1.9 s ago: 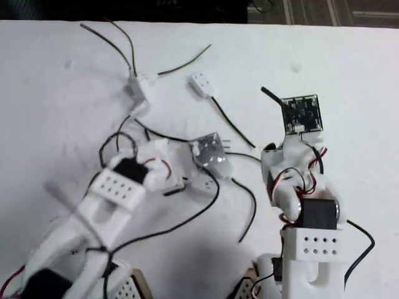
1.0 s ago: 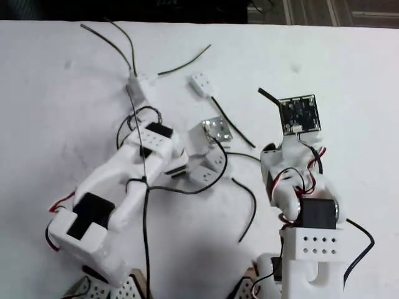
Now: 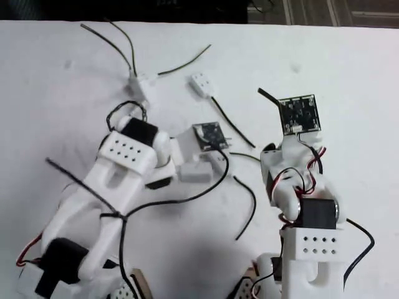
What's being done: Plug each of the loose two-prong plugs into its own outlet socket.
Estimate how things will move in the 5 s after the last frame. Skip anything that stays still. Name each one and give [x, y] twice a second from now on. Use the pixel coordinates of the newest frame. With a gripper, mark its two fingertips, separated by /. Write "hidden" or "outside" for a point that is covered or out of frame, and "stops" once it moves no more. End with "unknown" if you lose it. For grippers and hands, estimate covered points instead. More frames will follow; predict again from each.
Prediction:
white outlet socket with black cord: [196, 173] [165, 189] [157, 186] [161, 176] [161, 176] [161, 177] [162, 181] [162, 183] stops
left gripper: [165, 185]/[160, 171] [149, 198]/[142, 185] [140, 191]/[131, 183] [137, 175]/[128, 174] [141, 174]/[131, 174] [149, 175]/[138, 169] [147, 165]/[133, 163] [146, 171]/[128, 171] [152, 196]/[140, 179] [159, 203]/[151, 178] [165, 195]/[156, 177]

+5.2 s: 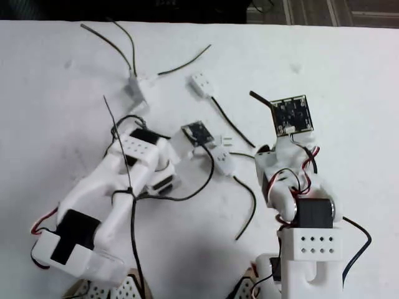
white outlet socket with black cord: [167, 184] [163, 186] [167, 188] [167, 186] [167, 186] [167, 186] [167, 187] [166, 188] [166, 188] [168, 191] [168, 194]
white two-prong plug with black cord: [276, 150] [276, 150] [271, 150] [221, 168] [197, 171] [173, 175] [170, 171] [170, 168] [170, 167] [173, 168] [175, 169]
left gripper: [167, 192]/[158, 178] [170, 197]/[155, 179] [155, 193]/[144, 180] [114, 168]/[102, 164] [107, 179]/[97, 176] [100, 190]/[91, 189] stops
right gripper: [267, 146]/[284, 145] [267, 146]/[284, 145] [262, 146]/[279, 145] [211, 169]/[227, 161] [189, 173]/[203, 165] [166, 178]/[178, 169] [162, 173]/[175, 164] [163, 169]/[176, 161] [162, 168]/[175, 160] [166, 170]/[179, 162] [168, 172]/[182, 164]

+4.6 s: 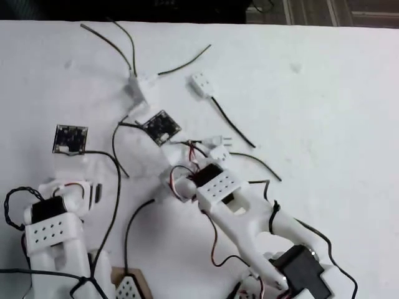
white outlet socket with black cord: [168, 191] [168, 194] [168, 197] [170, 198] [171, 197] [171, 197] [171, 197] [171, 197] [171, 198] [170, 197] [159, 187]
white two-prong plug with black cord: [174, 168] [175, 169] [177, 170] [177, 171] [177, 172] [182, 174] [193, 164] [223, 153] [249, 144] stops
left gripper: [101, 192]/[92, 191] [101, 192]/[92, 191] [101, 192]/[92, 191] [101, 192]/[92, 191] [101, 192]/[92, 191] [103, 193]/[93, 191] [111, 194]/[100, 191] [143, 205]/[134, 197] [174, 216]/[166, 202] [175, 212]/[164, 195] [168, 192]/[158, 179]
right gripper: [167, 171]/[181, 163] [168, 172]/[182, 164] [169, 174]/[183, 166] [169, 174]/[184, 166] [169, 174]/[184, 166] [173, 177]/[188, 169] [183, 166]/[199, 159] [213, 151]/[229, 148] [241, 138]/[257, 139] stops

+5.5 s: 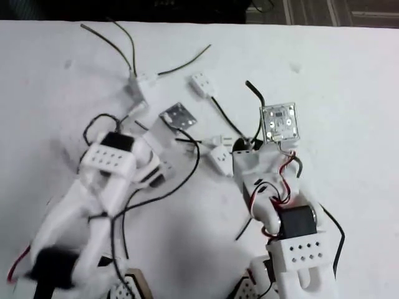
white two-prong plug with black cord: [249, 145] [196, 162] [166, 161] [162, 159] [165, 158] [161, 167] [156, 176] [154, 179] [157, 173] [161, 163] [163, 156]
left gripper: [161, 183]/[152, 171] [127, 188]/[115, 182] [112, 190]/[103, 187] [110, 191]/[101, 189] [112, 188]/[102, 186] [120, 169]/[106, 174] [133, 160]/[116, 166] [149, 177]/[133, 173] [119, 161]/[99, 169] [98, 151]/[77, 165] [99, 154]/[80, 168]
right gripper: [241, 139]/[257, 140] [185, 158]/[201, 154] [158, 161]/[172, 155] [153, 160]/[168, 152] [157, 156]/[171, 150] [153, 167]/[167, 160] [148, 178]/[162, 169] [146, 181]/[159, 172] [149, 173]/[163, 165] [153, 163]/[166, 156] [155, 156]/[169, 149]

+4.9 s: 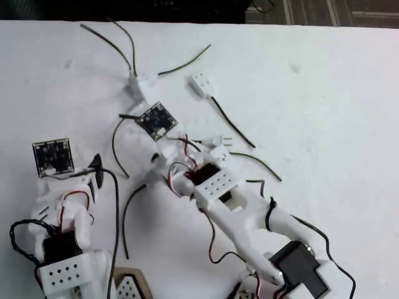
white outlet socket with black cord: [160, 174] [160, 174] [161, 173] [163, 176] [164, 178] [166, 179] [168, 180] [168, 181] stops
white two-prong plug with black cord: [163, 156] [162, 156] [166, 156] [169, 160] [171, 163] [173, 165] [176, 168] [176, 169] [175, 169] [176, 171] [176, 173]
left gripper: [99, 154]/[80, 168] [99, 154]/[80, 168] [99, 154]/[80, 168] [99, 155]/[80, 168] [100, 156]/[80, 168] [100, 156]/[80, 168] [100, 156]/[80, 168] [100, 156]/[80, 168] [100, 156]/[80, 168] [119, 165]/[100, 171] [154, 193]/[135, 181]
right gripper: [155, 156]/[169, 149] [154, 155]/[168, 148] [158, 156]/[172, 149] [161, 160]/[175, 153] [163, 163]/[177, 156] [166, 166]/[180, 159] [169, 169]/[182, 162] [170, 172]/[183, 163] [169, 171]/[183, 161] [177, 174]/[194, 160] [210, 171]/[231, 158]

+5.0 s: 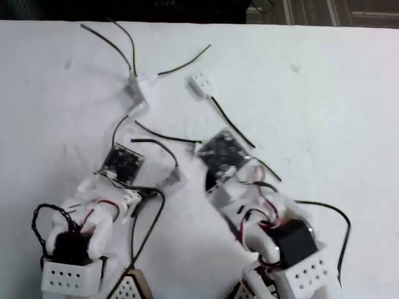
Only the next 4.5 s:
white outlet socket with black cord: [170, 183] [169, 183] [168, 183] [165, 176] [162, 163] [161, 158] [160, 159] [160, 159] [158, 132] [164, 112]
white two-prong plug with black cord: [176, 173] [174, 172] [172, 171] [168, 163] [165, 149] [166, 143] [165, 142] [162, 137] [163, 113] [170, 98]
left gripper: [154, 193]/[135, 181] [162, 195]/[144, 179] [170, 196]/[154, 177] [172, 187]/[158, 169] [163, 156]/[154, 145] [162, 147]/[150, 134] [171, 176]/[153, 155] [169, 175]/[154, 156] [166, 141]/[153, 128] [171, 114]/[154, 101]
right gripper: [210, 171]/[231, 158] [221, 167]/[244, 156] [233, 162]/[257, 155] [239, 159]/[265, 154] stops

